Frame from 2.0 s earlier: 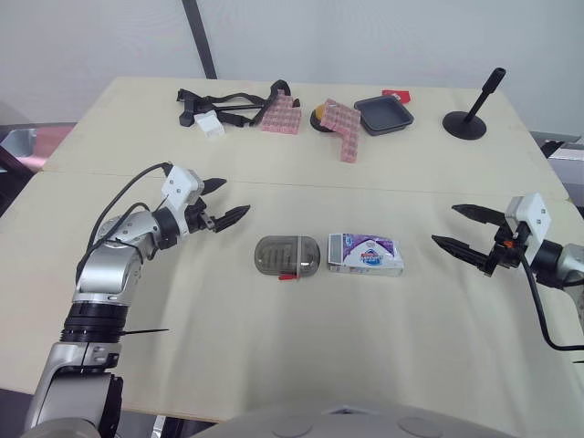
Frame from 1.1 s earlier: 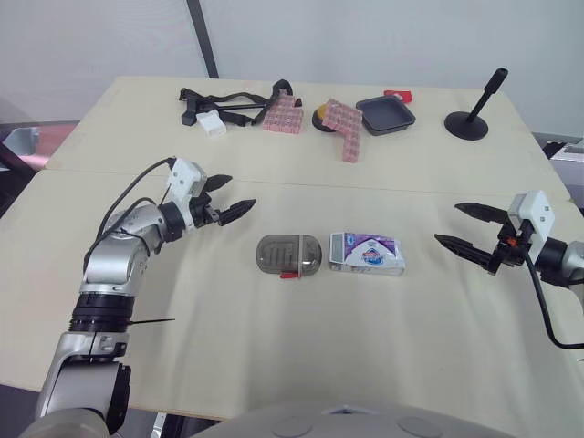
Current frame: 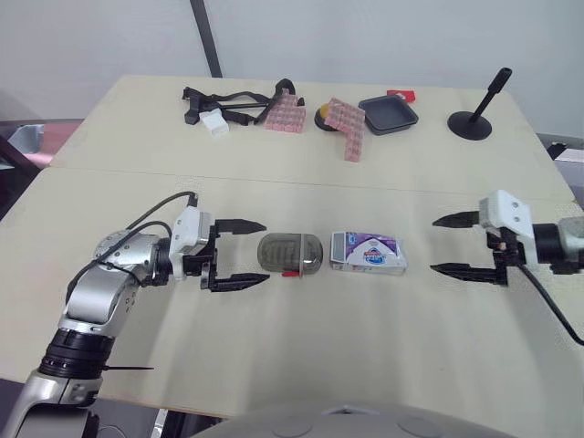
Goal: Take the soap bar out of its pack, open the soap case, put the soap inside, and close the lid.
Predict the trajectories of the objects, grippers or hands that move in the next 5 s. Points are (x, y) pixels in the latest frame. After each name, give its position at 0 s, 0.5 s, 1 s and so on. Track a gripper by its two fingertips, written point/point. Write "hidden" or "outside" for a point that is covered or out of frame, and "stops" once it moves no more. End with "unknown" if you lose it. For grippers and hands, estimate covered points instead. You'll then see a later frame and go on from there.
purple and white soap pack: (366, 254) (366, 254) (366, 254) (366, 254) (366, 253) (366, 251) (365, 248) (387, 249) (403, 254) (410, 255) (440, 238)
pink soap bar: hidden hidden hidden hidden hidden hidden (353, 250) (371, 251) (382, 254) stops
left gripper: (266, 228)/(270, 276) (275, 228)/(279, 277) (276, 229)/(281, 279) (276, 232)/(282, 281) stops
right gripper: (433, 224)/(430, 266) (401, 230)/(401, 272) (391, 233)/(391, 274) (386, 234)/(385, 274) (387, 234)/(384, 271) (389, 235)/(383, 267) (391, 237)/(383, 262) (414, 239)/(406, 265) (432, 240)/(425, 268) (437, 241)/(432, 269) (468, 234)/(456, 256)

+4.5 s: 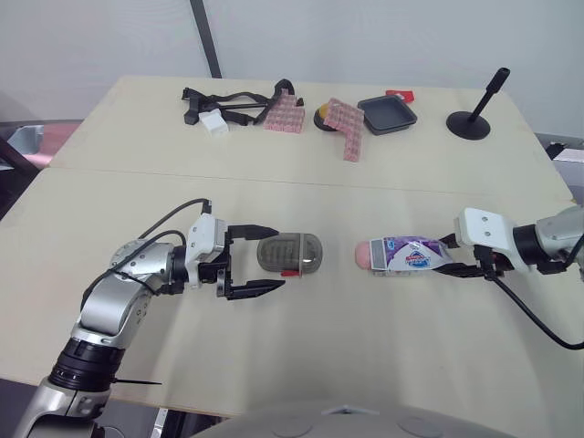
purple and white soap pack: (410, 255) (440, 238) (471, 221) (486, 214) (491, 213) (491, 213) (484, 216) stops
right gripper: (437, 241)/(432, 269) (468, 234)/(456, 256) (499, 227)/(481, 243) (509, 225)/(487, 237) (506, 225)/(481, 234) (506, 225)/(481, 234) (506, 219)/(474, 227) (465, 230)/(441, 259) (442, 247)/(426, 289) (437, 264)/(427, 310) (435, 275)/(429, 323)

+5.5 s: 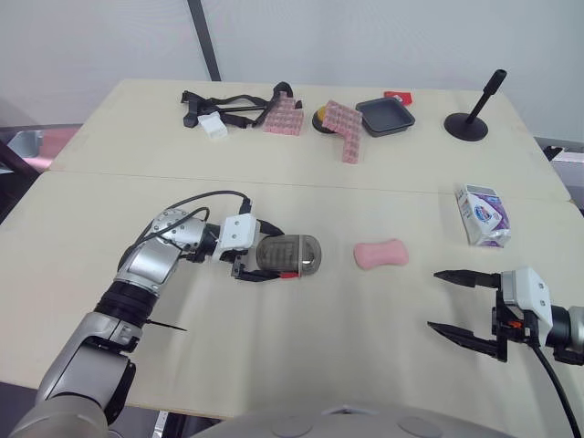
smoky soap case body with red tab: (280, 255) (281, 253) (294, 247) (314, 241) (322, 242) stops
clear domed soap case lid: (311, 255) (312, 254) (327, 247) (351, 240) (360, 242) (361, 249) (363, 255) (364, 262) (395, 248) (451, 242) (456, 241)
grey ribbed soap tray: (288, 256) (290, 255) (303, 249) (323, 242) (331, 244) (331, 248) (329, 248) stops
left gripper: (284, 234)/(280, 275) (283, 233)/(281, 272) (295, 225)/(294, 268) (315, 216)/(315, 263) (323, 217)/(322, 265) stops
right gripper: (433, 275)/(427, 322) (433, 275)/(427, 323) (416, 259)/(409, 296) (377, 243)/(375, 257) (351, 244)/(358, 249) (351, 246)/(358, 251) (355, 252)/(362, 256) (358, 258)/(366, 261) (389, 243)/(395, 247) (442, 236)/(447, 240) (446, 237)/(451, 241)

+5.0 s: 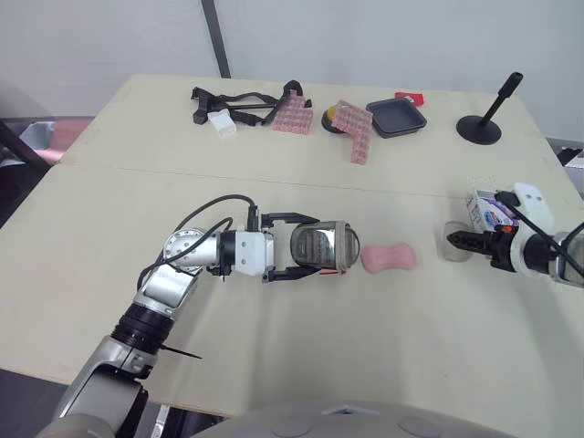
smoky soap case body with red tab: (320, 245) (318, 243) (318, 242) (316, 240) (303, 240) (308, 249) (315, 247) (312, 244) (300, 243) (286, 242) (276, 241)
clear domed soap case lid: (457, 241) (446, 235) (435, 234) (435, 234) (430, 230) stops
grey ribbed soap tray: (327, 246) (325, 244) (325, 243) (323, 240) (308, 241) (315, 251) (324, 251) stops
left gripper: (320, 220)/(320, 269) (318, 218)/(319, 266) (318, 218)/(319, 266) (316, 216)/(317, 263) (301, 219)/(302, 261) (308, 226)/(306, 267) (313, 227)/(311, 265) (310, 224)/(308, 261) (298, 223)/(296, 260) (284, 221)/(281, 258) (274, 222)/(272, 261)
right gripper: (447, 237)/(452, 241) (436, 234)/(442, 237) (414, 203)/(424, 213) (425, 234)/(412, 273) (430, 260)/(422, 308) (424, 258)/(414, 304) (420, 263)/(410, 311) (419, 262)/(409, 308) (419, 261)/(409, 306) (420, 260)/(410, 306) (419, 256)/(410, 302)

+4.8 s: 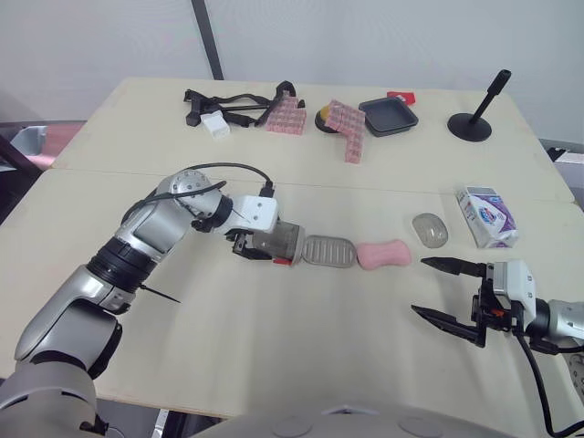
pink soap bar: (383, 255) (383, 255) (383, 255) (383, 255) (383, 255) (383, 255) (382, 255) (381, 253) (349, 243) (325, 239) (323, 242)
left gripper: (276, 220)/(273, 257) (271, 225)/(270, 266) (265, 230)/(268, 276) (260, 237)/(265, 285) (257, 247)/(265, 297) (256, 257)/(265, 309) (261, 268)/(269, 323) (262, 267)/(271, 321) (259, 244)/(269, 293) (260, 230)/(272, 277) (265, 227)/(279, 275)
right gripper: (421, 260)/(411, 306) (417, 250)/(410, 296) (413, 241)/(409, 287) (407, 233)/(405, 279) (386, 234)/(389, 276) (370, 235)/(375, 273) (370, 240)/(373, 269) (372, 241)/(373, 266) (343, 232)/(342, 258) (322, 228)/(319, 253) (321, 230)/(317, 255)

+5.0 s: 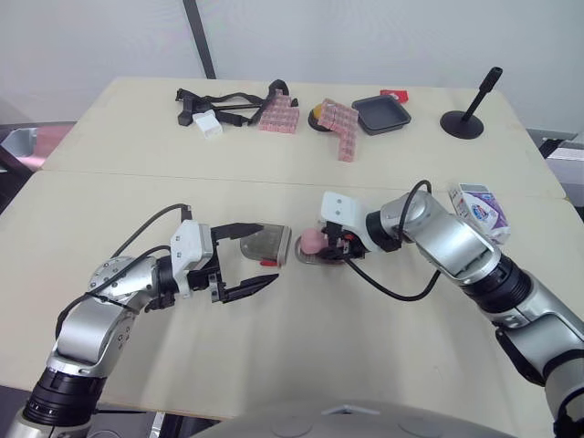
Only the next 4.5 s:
left gripper: (265, 227)/(279, 275) (267, 227)/(281, 275) (270, 227)/(284, 275) (263, 217)/(267, 262) (263, 216)/(256, 257) (265, 218)/(256, 257) (268, 220)/(260, 258) stops
right gripper: (321, 230)/(317, 255) (325, 224)/(318, 256) (329, 218)/(319, 256) (393, 262)/(378, 302) (410, 275)/(392, 316) (410, 276)/(392, 317) (410, 276)/(392, 317) (409, 276)/(392, 317) (384, 255)/(370, 296) (353, 229)/(344, 270)

